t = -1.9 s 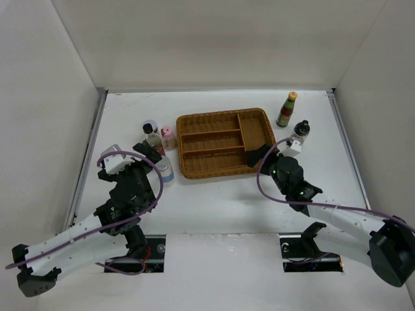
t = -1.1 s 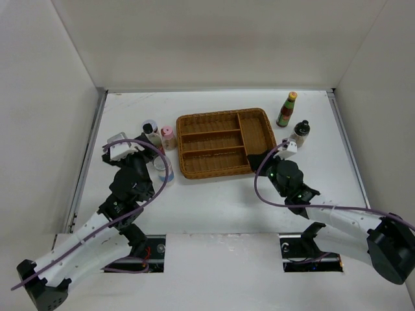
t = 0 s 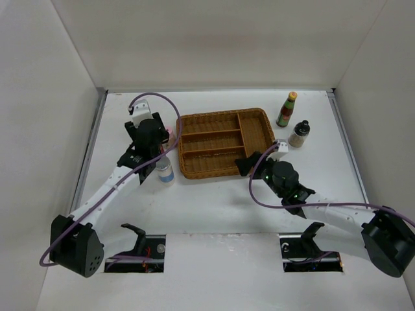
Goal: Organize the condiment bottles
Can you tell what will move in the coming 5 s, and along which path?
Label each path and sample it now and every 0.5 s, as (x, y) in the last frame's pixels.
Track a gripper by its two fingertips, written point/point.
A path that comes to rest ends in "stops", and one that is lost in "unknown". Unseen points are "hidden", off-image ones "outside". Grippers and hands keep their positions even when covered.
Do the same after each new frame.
tall clear bottle with black cap and red label: hidden hidden (189, 108) (206, 107) (227, 101) (230, 107) (232, 110) stops
robot's left gripper: (142, 131)/(157, 126) (141, 128)/(149, 126) (142, 77)/(151, 74) (207, 77)/(215, 77) (222, 77)/(230, 77) (227, 86)/(234, 86) (226, 90)/(241, 91) (215, 90)/(238, 92) (169, 120)/(193, 118) (150, 160)/(175, 157) (154, 162)/(168, 159)
robot's right gripper: (235, 160)/(248, 160) (235, 160)/(248, 161) (243, 154)/(254, 155) (254, 150)/(266, 154) (255, 150)/(267, 153) (255, 150)/(267, 154) (256, 150)/(268, 154) (256, 150)/(268, 154) (255, 150)/(268, 154) (252, 153)/(267, 157) (250, 153)/(265, 157)

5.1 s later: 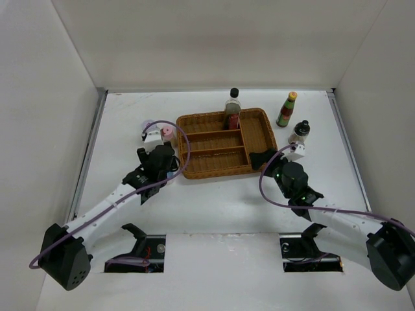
pink-capped spice jar: (169, 138) (169, 138) (169, 138) hidden hidden hidden hidden hidden hidden hidden (211, 122)
silver-lidded shaker with blue label: (165, 171) hidden hidden (140, 148) stops
robot's left gripper: (153, 160)/(168, 156) (130, 148)/(143, 141) (124, 141)/(143, 130) (155, 124)/(174, 119) (157, 128)/(175, 123) (162, 129)/(170, 127) (166, 108)/(176, 105) (203, 102)/(213, 101) (208, 110)/(217, 109) (200, 117)/(219, 116) (158, 105)/(177, 99)

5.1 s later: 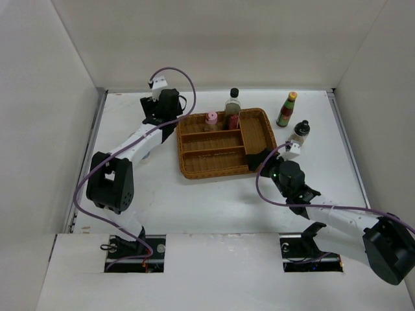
short jar with white lid: hidden (151, 132) (151, 132) (151, 129) (151, 119) (152, 108) (177, 110) (186, 117) (195, 123) stops
robot's left gripper: (152, 112)/(171, 107) (137, 113)/(156, 108) (142, 126)/(160, 122) (141, 128)/(158, 124) (142, 125)/(155, 122) (142, 104)/(156, 100) (184, 102)/(199, 102) (187, 107)/(201, 107) (186, 118)/(200, 118) (180, 113)/(200, 112) (129, 127)/(154, 118)
robot's right gripper: (247, 155)/(261, 158) (247, 155)/(261, 158) (247, 155)/(261, 158) (246, 155)/(261, 158) (246, 155)/(261, 158) (246, 155)/(261, 159) (246, 156)/(260, 159) (246, 155)/(260, 158) (246, 155)/(260, 159) (246, 156)/(260, 159) (260, 151)/(265, 152)

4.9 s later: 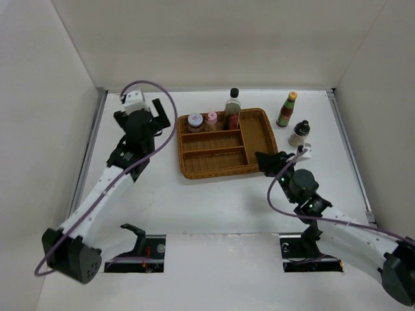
silver-lidded shaker with blue label: hidden hidden hidden hidden (184, 134) (192, 135) stops
black-topped seasoning jar: (299, 134) (299, 134) (299, 134) (299, 134) (299, 134) (299, 134) (299, 134) (299, 134) hidden (299, 134) (289, 131)
robot's left gripper: (136, 119)/(162, 112) (126, 147)/(149, 139) (127, 145)/(148, 136) (131, 140)/(145, 135) (176, 124)/(191, 122) (182, 123)/(196, 122) (181, 130)/(199, 130) (171, 133)/(195, 131) (150, 160)/(171, 151) stops
robot's right gripper: (256, 152)/(261, 153) (260, 152)/(273, 154) (256, 154)/(270, 156) (254, 153)/(269, 156) (254, 153)/(269, 157) (253, 154)/(268, 157) (253, 154)/(268, 158) (258, 154)/(263, 155) (270, 121)/(283, 127) (297, 121)/(316, 130) (296, 128)/(310, 135)

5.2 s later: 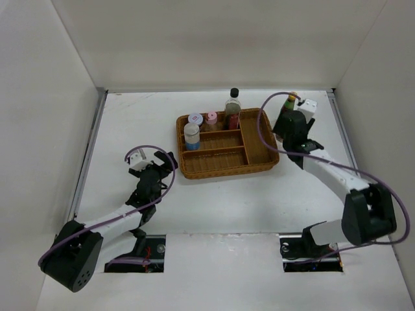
black-topped seasoning jar: (284, 130) (219, 147) (195, 157) stops
red sauce bottle with yellow cap and green label: (287, 110) (287, 110) (287, 110) (287, 110) (287, 110) (287, 110) (284, 104) (271, 104) (254, 111) (250, 113) (250, 113)
robot's right gripper: (281, 123)/(297, 129) (204, 142)/(219, 139) (190, 157)/(204, 152) (190, 147)/(210, 140) (288, 97)/(304, 103) (283, 96)/(299, 99) (288, 97)/(297, 99) (261, 87)/(271, 87) (253, 99)/(261, 99) (250, 99)/(261, 100) (250, 88)/(268, 91)

